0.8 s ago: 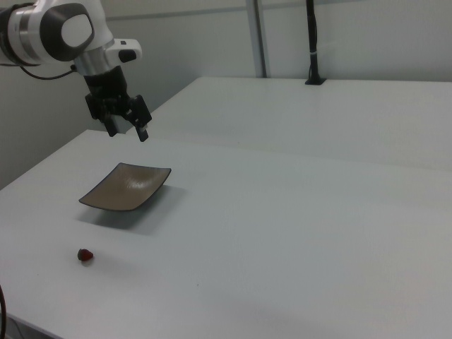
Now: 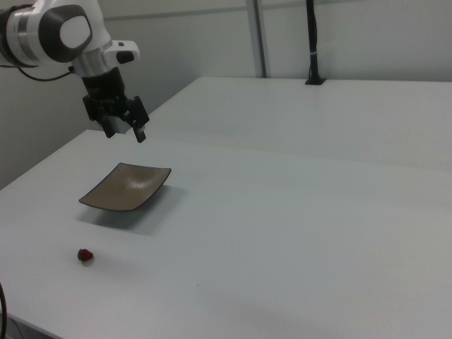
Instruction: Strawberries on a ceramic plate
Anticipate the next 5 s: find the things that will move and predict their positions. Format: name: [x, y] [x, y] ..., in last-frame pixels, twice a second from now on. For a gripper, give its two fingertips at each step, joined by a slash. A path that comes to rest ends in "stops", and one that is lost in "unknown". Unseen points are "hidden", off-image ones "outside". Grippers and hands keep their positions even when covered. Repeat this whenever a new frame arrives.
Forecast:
red strawberry: [85, 255] [85, 255] [85, 255] [85, 255] [85, 255] [86, 255] [86, 255] [87, 255] [90, 243] [95, 217] [101, 192]
gripper: [142, 141]/[113, 137] [126, 151]/[97, 148] [122, 169]/[88, 171] [109, 191]/[73, 195] [100, 218]/[65, 222] [98, 240]/[66, 242] [104, 249]/[73, 251] [101, 254]/[77, 255] [94, 256]/[83, 256] [95, 234]/[84, 234] [110, 189]/[99, 189]

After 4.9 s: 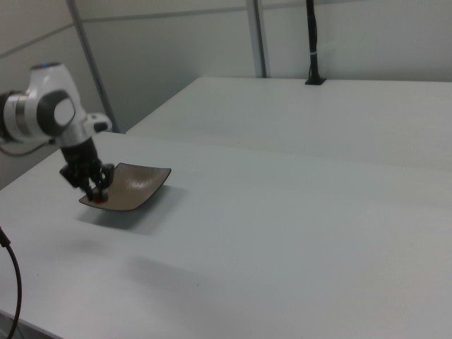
red strawberry: [98, 197] [110, 176] [121, 156] [126, 153] [128, 162] [127, 177] [127, 186] [129, 187] stops
gripper: [105, 200]/[94, 200] [126, 165]/[114, 165] [131, 158]/[119, 158] [133, 148]/[121, 146] [133, 163]/[122, 161] [133, 182]/[123, 180] [133, 188]/[119, 186] [136, 180]/[110, 177] [132, 153]/[103, 148] [134, 146]/[104, 143] [155, 147]/[125, 141]

